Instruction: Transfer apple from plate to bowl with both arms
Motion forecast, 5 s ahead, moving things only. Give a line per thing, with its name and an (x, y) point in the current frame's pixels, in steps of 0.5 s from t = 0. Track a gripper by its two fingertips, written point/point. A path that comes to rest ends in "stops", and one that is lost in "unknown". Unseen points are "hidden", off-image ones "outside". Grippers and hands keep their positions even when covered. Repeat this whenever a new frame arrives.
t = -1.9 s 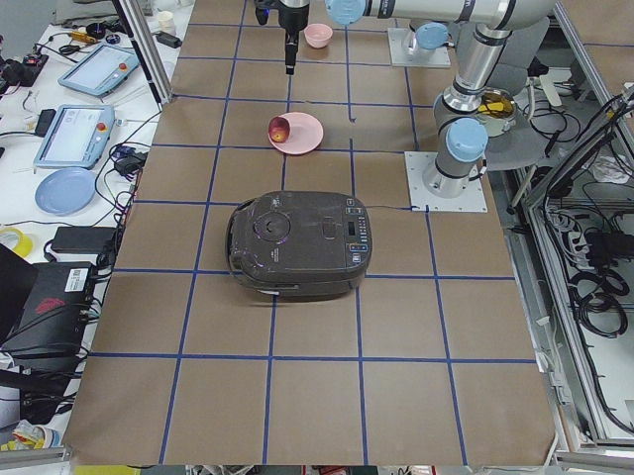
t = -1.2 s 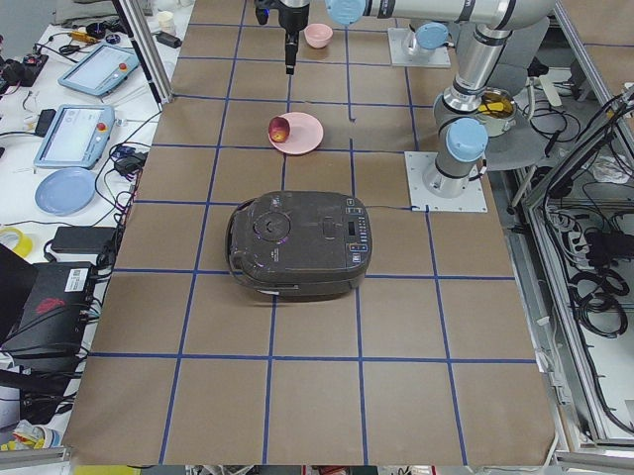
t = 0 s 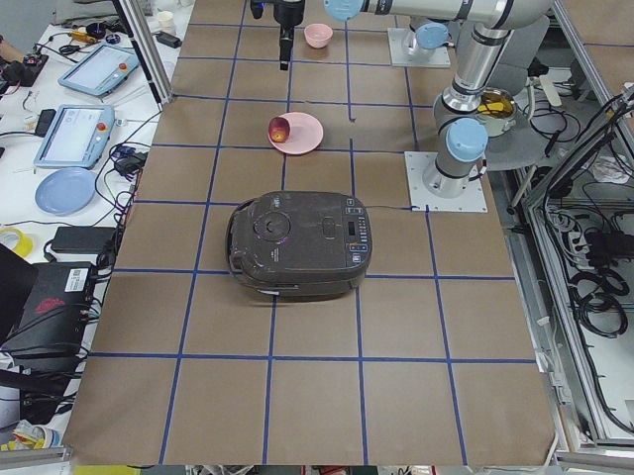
red apple: (279, 129) (279, 129) (279, 129) (279, 129) (279, 129) (279, 128) (278, 126) (277, 123) (277, 117) (276, 112) (276, 110)
robot's left gripper: (284, 73)/(286, 53) (278, 77)/(280, 58) (266, 94)/(267, 76) (269, 123)/(269, 105) (277, 137)/(277, 119) (280, 142)/(279, 124) (280, 140)/(279, 127) (276, 130)/(276, 117) (276, 125)/(276, 111) stops
robot's right gripper: outside outside outside (306, 0)/outside (314, 16)/(314, 5) (321, 34)/(320, 23) (322, 41)/(322, 32) (323, 39)/(323, 37) (322, 35)/(322, 34) (316, 57)/(316, 56) (316, 70)/(316, 69)

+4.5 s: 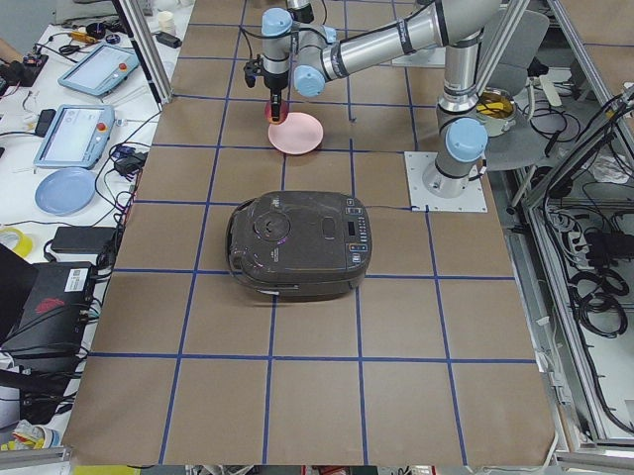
red apple: (276, 112) (276, 110) (279, 101) (282, 92) (293, 76) (303, 67) (310, 64) (316, 63) (316, 65) stops
robot's left gripper: (276, 122)/(277, 109) (276, 121)/(277, 107) (278, 115)/(278, 101) (282, 103)/(282, 89) (291, 89)/(290, 74) (308, 74)/(305, 60) (315, 73)/(313, 61) stops
robot's right gripper: (316, 58)/(316, 58) (316, 70)/(317, 70) (320, 74)/(320, 73) (319, 72)/(320, 70) (306, 42)/(309, 33) (303, 4)/outside outside outside stops

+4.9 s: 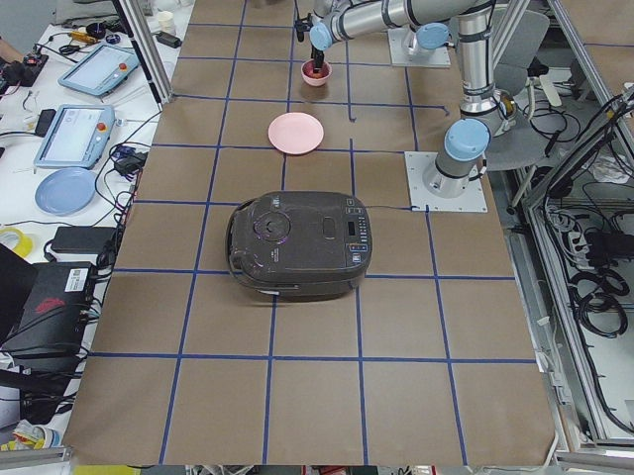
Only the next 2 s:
robot's left gripper: (315, 76)/(313, 63) (308, 74)/(306, 58) (294, 79)/(294, 62) (293, 82)/(292, 64) (291, 76)/(288, 56)

